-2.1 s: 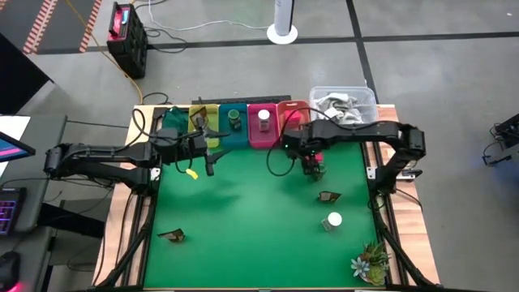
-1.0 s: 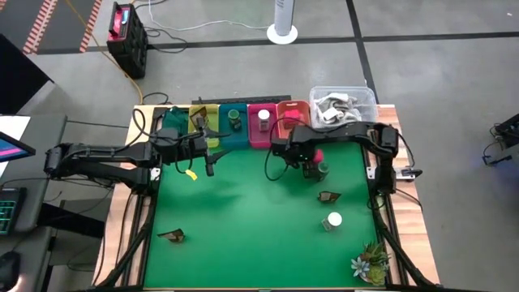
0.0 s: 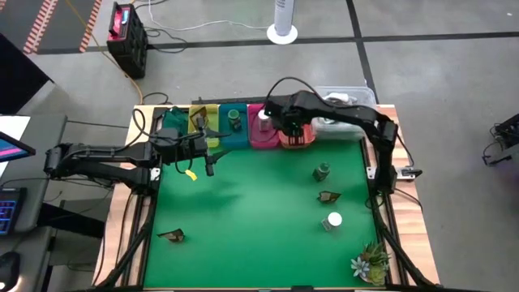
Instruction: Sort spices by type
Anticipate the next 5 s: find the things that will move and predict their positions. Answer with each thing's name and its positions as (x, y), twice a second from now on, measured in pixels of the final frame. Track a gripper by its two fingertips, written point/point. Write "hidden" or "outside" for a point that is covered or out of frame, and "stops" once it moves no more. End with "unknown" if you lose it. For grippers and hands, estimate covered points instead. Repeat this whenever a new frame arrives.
green-lidded spice jar: (321, 171) (321, 171) (321, 171) (321, 171) (321, 171) (321, 171) (321, 171) hidden hidden (265, 151) (262, 150)
robot's left gripper: (232, 135)/(234, 148) (232, 136)/(234, 149) (230, 135)/(233, 148) (223, 137)/(226, 150) (223, 144)/(224, 157) (223, 146)/(224, 159) (223, 146)/(224, 160) (223, 146)/(224, 160) (222, 148)/(222, 161) (228, 144)/(229, 157) (254, 146)/(256, 160)
robot's right gripper: (294, 130)/(294, 119) (295, 136)/(293, 125) (296, 135)/(294, 121) (301, 164)/(302, 148) (320, 168)/(327, 154) (329, 174)/(335, 160) (325, 178)/(329, 163) (320, 174)/(322, 162) (307, 170)/(309, 160) (277, 158)/(280, 147) (269, 154)/(271, 142)

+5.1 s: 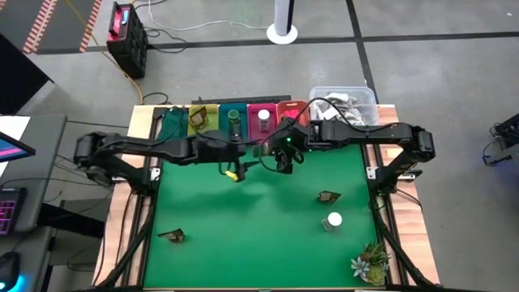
green-lidded spice jar: (261, 150) (263, 149) (263, 149) (263, 150) (259, 149) (240, 126) (237, 122) (239, 123) (241, 126) (240, 130) (240, 133)
robot's left gripper: (259, 144)/(261, 161) (267, 141)/(270, 159) (266, 142)/(268, 160) (267, 145)/(269, 156) (264, 145)/(265, 156) (242, 119)/(247, 127) (235, 120)/(242, 127) (240, 121)/(246, 128) (245, 124)/(250, 133) stops
robot's right gripper: (269, 154)/(271, 142) (269, 157)/(271, 144) (270, 157)/(271, 145) (267, 160)/(267, 146) (278, 153)/(280, 133) (278, 153)/(283, 135) (274, 155)/(279, 137) (274, 160)/(278, 141) stops

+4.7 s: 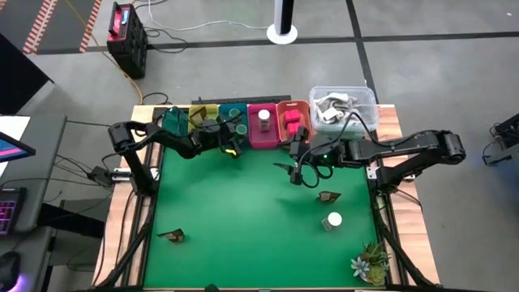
brown spice packet: (172, 236) (172, 236) (172, 236) (172, 236) hidden hidden (190, 217) (204, 163) (206, 134) stops
robot's left gripper: (244, 128)/(249, 138) (242, 124)/(247, 136) (231, 160)/(230, 173) (196, 209)/(196, 222) (174, 223)/(176, 236) (169, 226)/(169, 234) (188, 203)/(188, 203) (201, 147)/(201, 148) (204, 124)/(204, 124) (205, 128)/(205, 128) (204, 126)/(206, 130)
robot's right gripper: (274, 164)/(277, 145) (274, 164)/(278, 145) (278, 164)/(281, 146) (276, 153)/(281, 136) (274, 149)/(279, 131) stops

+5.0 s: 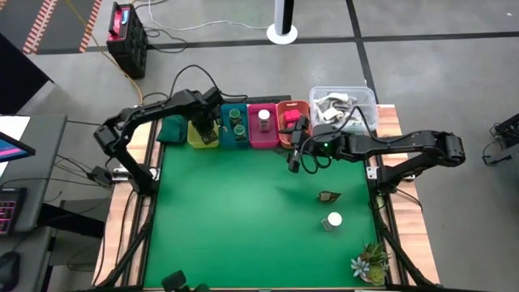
red-brown spice packet: (328, 197) (328, 197) (328, 197) (328, 197) (322, 194) (307, 188) (292, 181) (279, 175) (274, 177) (278, 188) (283, 199)
robot's left gripper: (204, 126)/(206, 130) (209, 114)/(213, 123) (240, 148)/(240, 159) (252, 159)/(251, 170) (250, 160)/(250, 171) (261, 169)/(260, 180) (277, 167)/(276, 181) (282, 162)/(282, 178) (281, 158)/(282, 170) (280, 165)/(280, 165) (268, 183)/(268, 186)
robot's right gripper: (272, 150)/(277, 132) (286, 149)/(290, 130) (308, 182)/(311, 165) (330, 198)/(333, 182) (336, 202)/(339, 188) (327, 191)/(327, 190) (302, 181)/(302, 181) (289, 174)/(289, 174) (281, 171)/(281, 170) (282, 175)/(284, 164) (297, 193)/(300, 178)

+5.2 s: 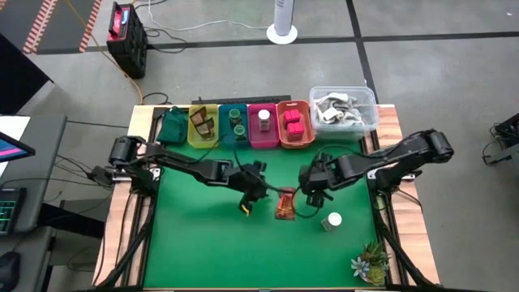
robot's left gripper: (271, 189)/(269, 195) (280, 196)/(275, 201) (284, 203)/(279, 206) (286, 203)/(281, 206) (284, 192)/(279, 197) (269, 193)/(266, 197) (254, 176)/(253, 178) (243, 155)/(243, 159) stops
robot's right gripper: (307, 189)/(310, 175) (314, 174)/(319, 160) (315, 173)/(319, 159) (312, 174)/(316, 159) (311, 174)/(316, 160) (308, 182)/(313, 169) (287, 209)/(288, 194) (283, 213)/(282, 199) (284, 216)/(283, 202) (285, 212)/(284, 199) (285, 209)/(284, 196)

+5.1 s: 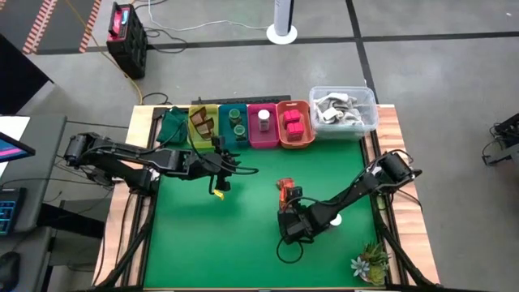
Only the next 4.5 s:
red-brown spice packet: (286, 195) (287, 188) (285, 186) (282, 180) (277, 177) (272, 175) (270, 173) (269, 171) (259, 164) (237, 148)
robot's left gripper: (241, 155)/(241, 161) (240, 155)/(241, 161) (243, 165)/(242, 170) (267, 173)/(266, 180) (272, 169)/(272, 181) (273, 167)/(273, 180) (272, 168)/(272, 170) (271, 169)/(271, 169) (262, 163)/(262, 163) (239, 146)/(239, 146)
robot's right gripper: (285, 208)/(284, 195) (285, 201)/(285, 199) (286, 195)/(286, 195) (285, 178)/(285, 178) (282, 173)/(282, 173) (272, 171)/(272, 171) (269, 171)/(269, 170) (270, 176)/(272, 164) (278, 171)/(281, 157) (287, 164)/(291, 150)

